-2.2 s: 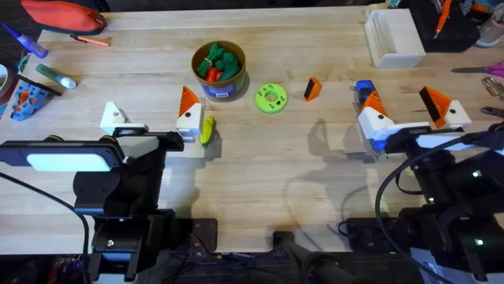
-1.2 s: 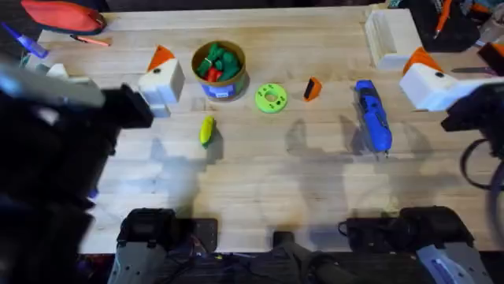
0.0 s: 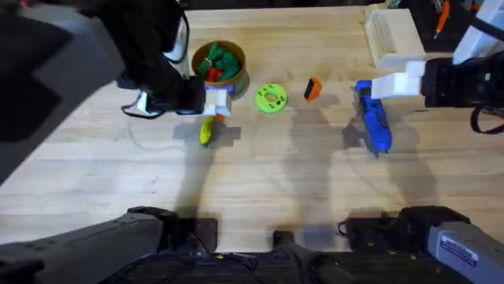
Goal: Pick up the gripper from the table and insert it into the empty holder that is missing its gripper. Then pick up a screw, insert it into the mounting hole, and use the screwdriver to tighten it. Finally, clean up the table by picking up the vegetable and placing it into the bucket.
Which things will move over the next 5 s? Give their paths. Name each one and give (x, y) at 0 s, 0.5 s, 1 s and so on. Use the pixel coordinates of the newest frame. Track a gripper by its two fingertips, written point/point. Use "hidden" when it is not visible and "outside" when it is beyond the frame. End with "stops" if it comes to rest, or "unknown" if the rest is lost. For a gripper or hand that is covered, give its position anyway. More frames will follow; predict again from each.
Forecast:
left gripper: (150, 109)/(221, 118) (171, 127)/(219, 134) (192, 130)/(213, 138) (188, 119)/(207, 125) (183, 107)/(202, 111) (169, 98)/(209, 102) (148, 92)/(223, 95) (142, 64)/(229, 68) (144, 38)/(230, 41) (134, 23)/(224, 26) (106, 23)/(202, 23)

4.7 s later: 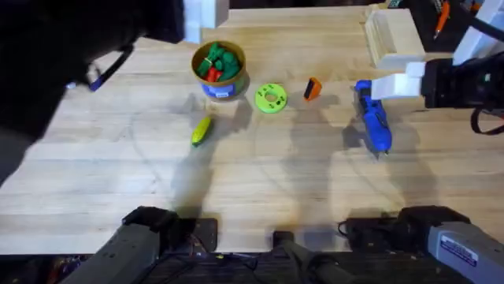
left gripper: (118, 12)/(214, 14) (97, 30)/(193, 29) (106, 64)/(193, 62) (123, 86)/(202, 85) (140, 89)/(217, 95) (173, 96)/(241, 121) (202, 107)/(259, 149) (211, 111)/(264, 163) stops

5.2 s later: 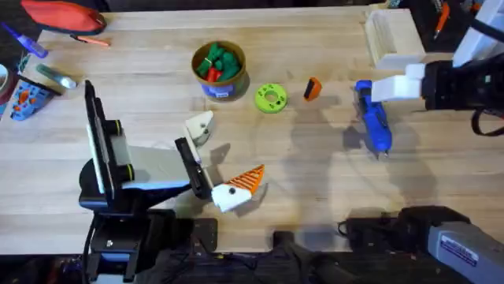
right gripper: (385, 94)/(457, 94) (387, 82)/(429, 109) (395, 86)/(432, 121) (381, 76)/(416, 114) (336, 41)/(371, 74) (304, 56)/(338, 82) (299, 69)/(328, 93) (299, 76)/(323, 97) (300, 78)/(320, 96) (302, 80)/(318, 95) (304, 82)/(316, 94)

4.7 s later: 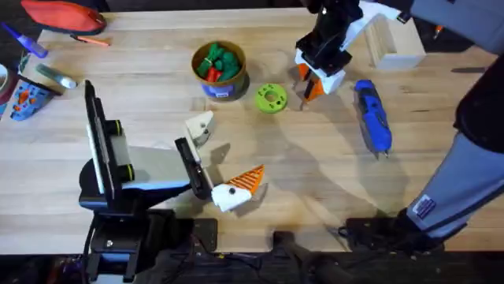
orange gripper finger with black pad: (313, 89) (313, 89) (313, 89) (312, 88) (332, 77) (345, 61) (308, 59) (278, 62) (276, 83) (275, 82) (262, 104)
right gripper: (302, 81)/(317, 95) (304, 82)/(315, 93) (306, 83)/(313, 92) (308, 83)/(313, 89) (328, 72)/(333, 79) (343, 57)/(348, 64) (309, 56)/(313, 63) (284, 61)/(287, 68) (291, 80)/(292, 88) (288, 80)/(289, 88) (275, 99)/(277, 107)

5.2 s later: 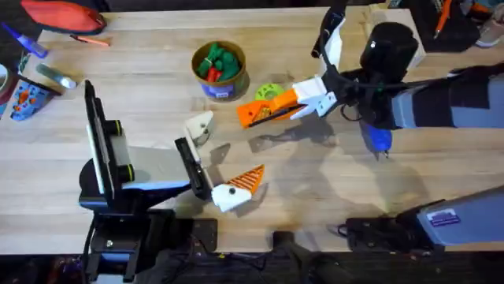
orange gripper finger with black pad: (255, 114) (246, 118) (238, 126) (234, 128) (232, 126) (231, 126) (229, 128) (227, 126) (224, 125) (219, 124) (214, 122)
right gripper: (267, 107)/(270, 115) (258, 110)/(261, 119) (251, 116)/(254, 126) (246, 118)/(249, 128) (245, 117)/(248, 126) (244, 116)/(247, 126) (242, 119)/(245, 128) (239, 117)/(242, 126) (236, 117)/(239, 126) (229, 116)/(233, 125) (222, 115)/(225, 124)

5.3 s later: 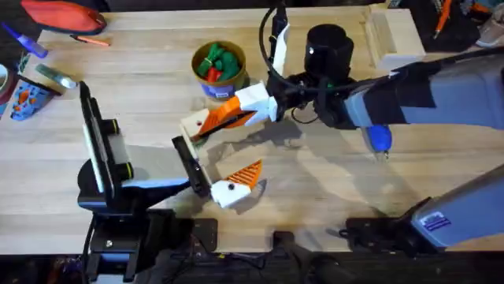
left gripper: (209, 109)/(261, 159) (207, 108)/(261, 157) (205, 107)/(260, 155) (205, 106)/(260, 155) (233, 119)/(262, 160) (241, 124)/(264, 164) stops
right gripper: (217, 114)/(220, 124) (215, 113)/(218, 123) (213, 112)/(216, 122) (213, 111)/(216, 122) (201, 114)/(214, 130) (212, 105)/(228, 127) (268, 66)/(274, 93) (298, 47)/(321, 62) (323, 65)/(366, 50) (287, 89)/(326, 71) (265, 103)/(302, 83)

